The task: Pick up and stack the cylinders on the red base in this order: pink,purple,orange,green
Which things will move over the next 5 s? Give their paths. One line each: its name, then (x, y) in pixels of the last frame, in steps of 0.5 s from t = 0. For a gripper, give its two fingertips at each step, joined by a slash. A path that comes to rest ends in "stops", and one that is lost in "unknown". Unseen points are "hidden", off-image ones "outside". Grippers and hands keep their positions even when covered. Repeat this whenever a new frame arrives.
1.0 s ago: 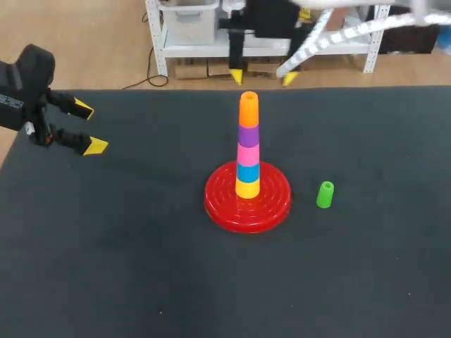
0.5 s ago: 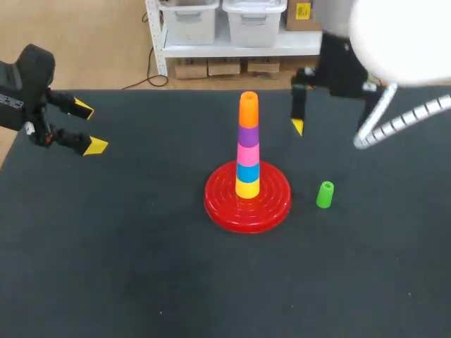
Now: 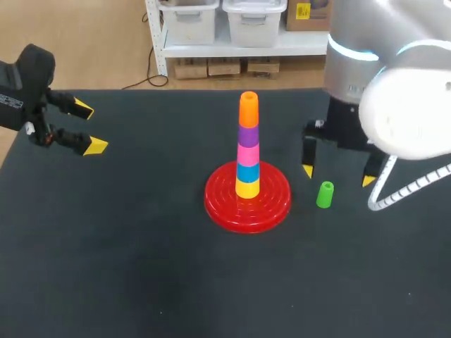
green cylinder: (325, 195) (325, 195) (325, 191) (325, 185) (320, 137) (278, 71) (254, 78) (252, 83) (250, 86) (247, 86) (245, 84)
robot's right gripper: (314, 174)/(363, 183) (311, 185)/(357, 193) (310, 187)/(350, 193) (323, 189)/(337, 191) (320, 134)/(334, 136) (275, 64)/(292, 64) (250, 73)/(266, 71) (248, 76)/(264, 75) (247, 81)/(263, 80) (245, 81)/(260, 80) (240, 78)/(256, 76)

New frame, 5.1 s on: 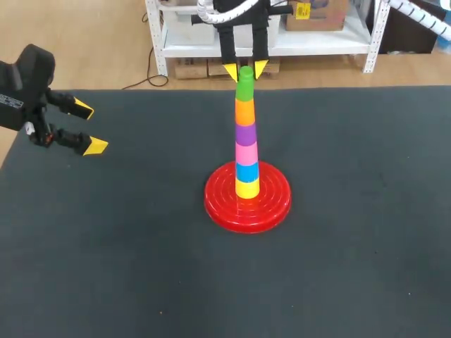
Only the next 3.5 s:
robot's right gripper: (241, 78)/(256, 77) (239, 80)/(255, 78) (242, 79)/(257, 77) (243, 81)/(259, 79) (243, 81)/(259, 79) (245, 86)/(261, 84) (244, 78)/(259, 77) (245, 77)/(261, 75)

